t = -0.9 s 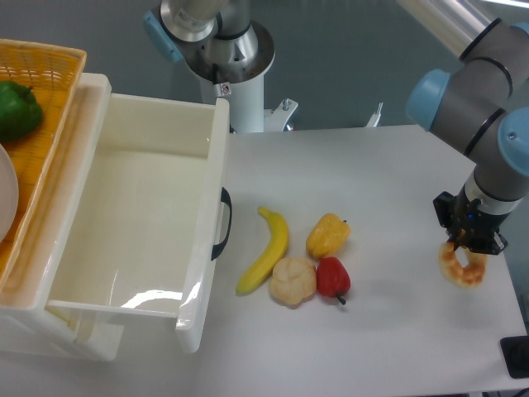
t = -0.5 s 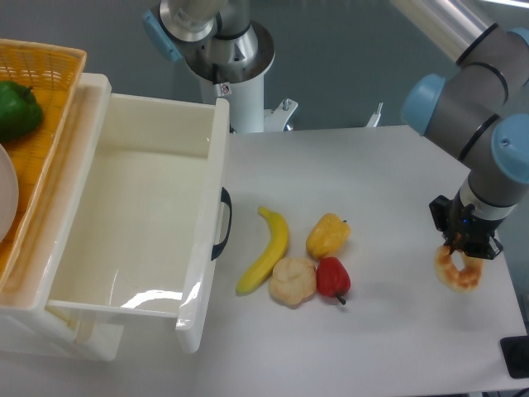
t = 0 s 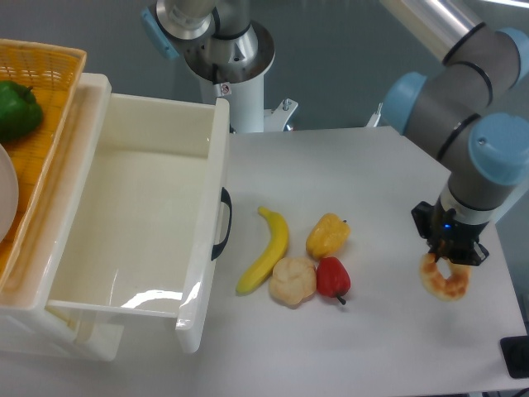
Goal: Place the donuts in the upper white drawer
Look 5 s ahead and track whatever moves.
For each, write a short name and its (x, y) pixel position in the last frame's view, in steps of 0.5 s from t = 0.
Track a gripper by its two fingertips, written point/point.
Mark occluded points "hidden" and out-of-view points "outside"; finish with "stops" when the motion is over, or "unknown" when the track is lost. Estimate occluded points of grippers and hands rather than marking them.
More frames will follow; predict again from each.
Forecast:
glazed donut: (445, 275) (408, 249) (328, 223) (260, 208) (204, 200) (147, 193) (120, 200) (116, 203) stops
gripper: (437, 258)/(437, 258) (395, 231)/(395, 231) (321, 211)/(321, 211) (225, 178)/(225, 178) (151, 168)/(151, 168) (138, 175)/(134, 168) (150, 186)/(126, 147) (227, 187)/(188, 154) (357, 171)/(302, 151) (418, 195)/(374, 169) (407, 245)/(369, 216)

